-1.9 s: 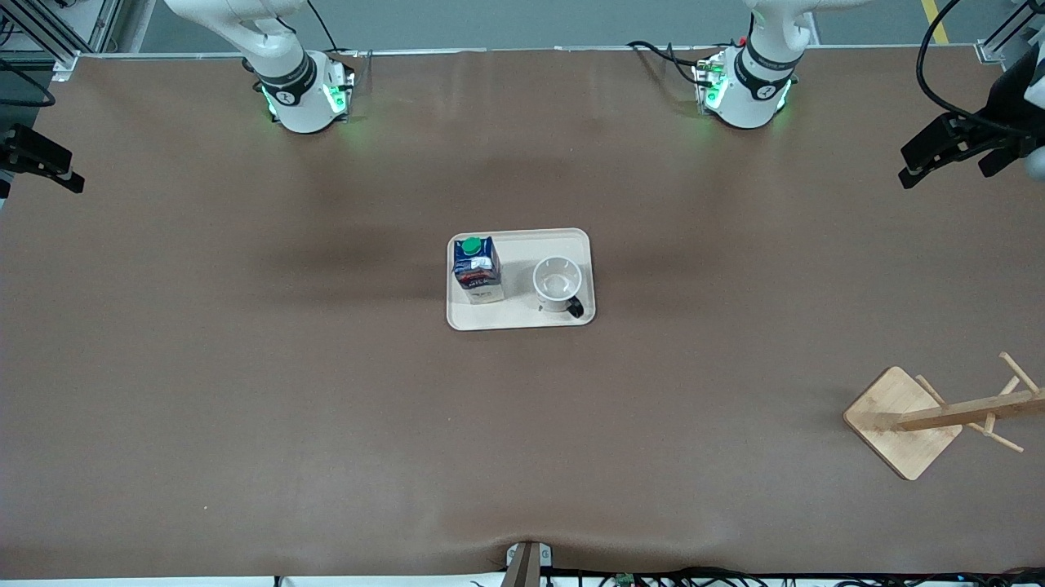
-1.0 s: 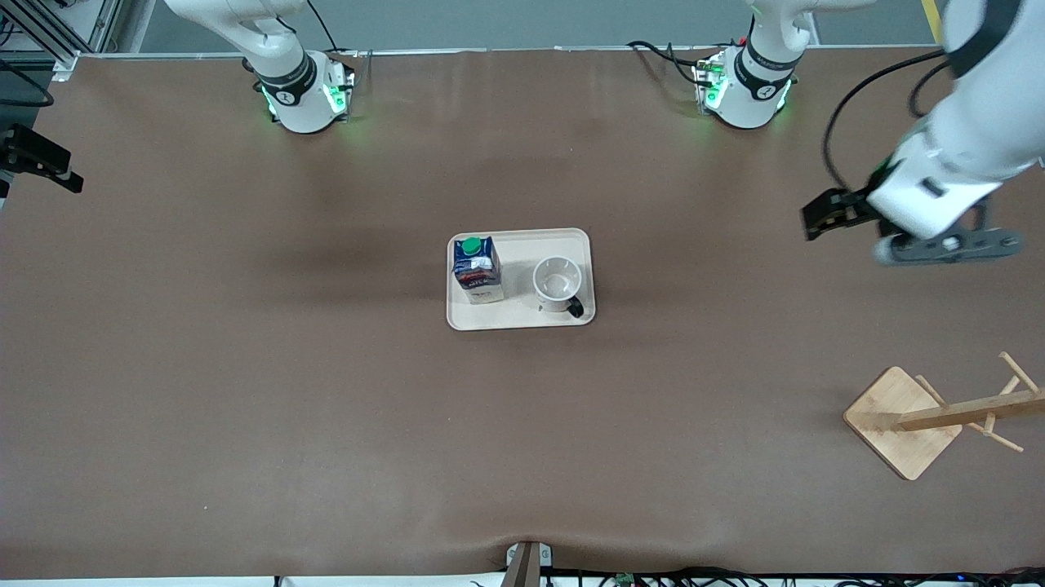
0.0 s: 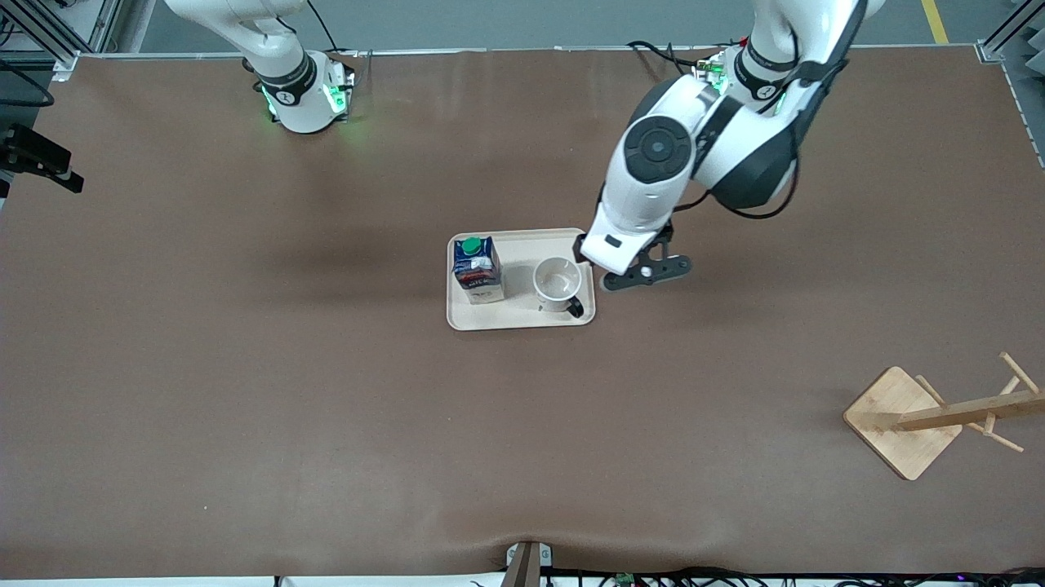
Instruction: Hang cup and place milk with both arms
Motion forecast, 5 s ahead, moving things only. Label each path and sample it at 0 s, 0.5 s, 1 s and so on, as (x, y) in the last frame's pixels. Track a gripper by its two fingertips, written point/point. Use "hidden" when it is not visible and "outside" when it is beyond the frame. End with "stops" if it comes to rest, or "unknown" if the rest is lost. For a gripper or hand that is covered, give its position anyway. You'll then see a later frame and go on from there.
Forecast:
white smiley mug with black handle: (558, 285) (558, 285) (558, 285) (558, 286) (557, 287) (585, 302) (682, 325) (805, 331) (898, 328) (946, 316) (972, 307)
robot's left gripper: (594, 259)/(644, 247) (561, 254)/(606, 238) (547, 263)/(586, 243) (552, 271)/(584, 249) (564, 270)/(577, 260) (588, 283)/(591, 281) (696, 310)/(699, 308) (836, 318)/(840, 316) (938, 320)/(942, 320) (984, 313)/(989, 314) (1010, 306)/(1015, 307)
robot's right gripper: (10, 192)/(79, 187) (10, 192)/(80, 187) (12, 195)/(81, 190) (24, 214)/(88, 212) (30, 224)/(93, 223) (33, 227)/(95, 225) (60, 231)/(117, 230) (195, 252)/(250, 255) (347, 256)/(402, 259) (416, 260)/(467, 264) (448, 266)/(496, 268)

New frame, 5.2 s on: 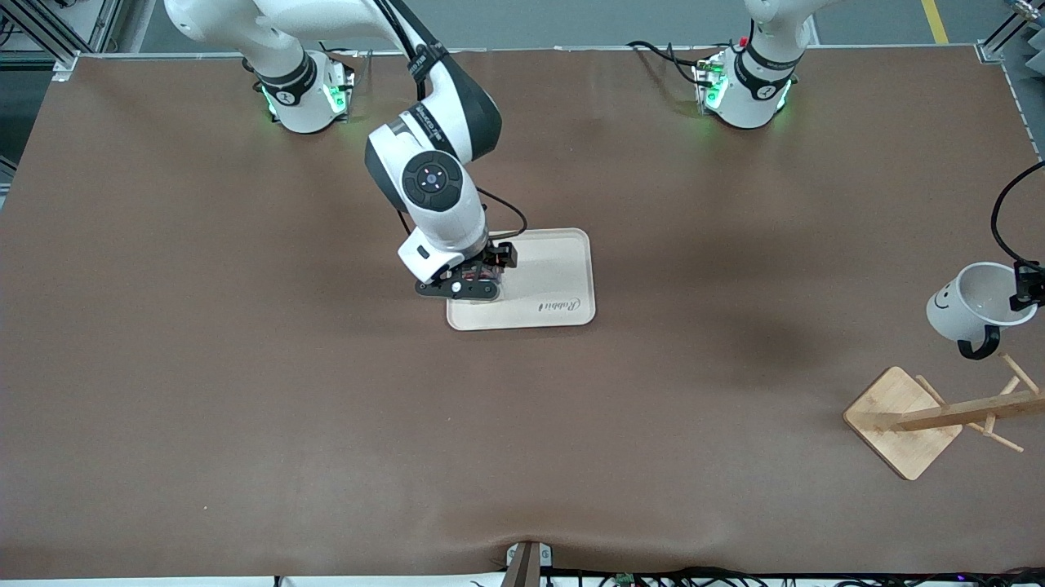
white smiley mug with black handle: (978, 305) (996, 311) (1003, 320) (1000, 336) (990, 356) (980, 376) stops
blue milk carton with green cap: (478, 269) (478, 269) (446, 278) (381, 286) (312, 290) (242, 294) (215, 294) stops
robot's left gripper: (1017, 305)/(1022, 306) (1037, 306)/(1042, 307) (1043, 322)/outside (1042, 329)/outside (1011, 335)/outside (976, 336)/(1030, 323) (964, 312)/(1020, 297) (949, 274)/(1014, 263) (913, 221)/(983, 212) (903, 197)/(973, 188) (927, 177)/(998, 166)
robot's right gripper: (453, 265)/(500, 267) (462, 263)/(497, 264) (426, 268)/(462, 272) (337, 272)/(373, 282) (215, 292)/(247, 305) (171, 295)/(200, 307) (168, 291)/(198, 301) (174, 287)/(203, 297) (173, 285)/(207, 296) (169, 281)/(211, 296) (145, 286)/(189, 301)

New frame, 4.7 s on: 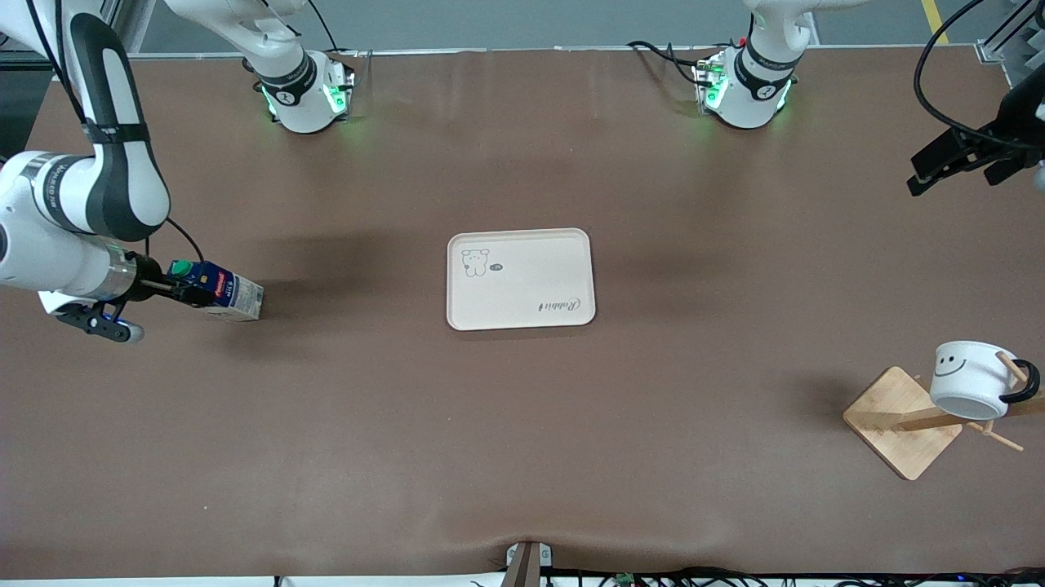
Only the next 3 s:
robot's right gripper: (166, 282)/(208, 297) (139, 288)/(185, 301) (83, 287)/(139, 293) (45, 263)/(110, 264) outside/(70, 191) outside/(60, 174) outside/(62, 179)

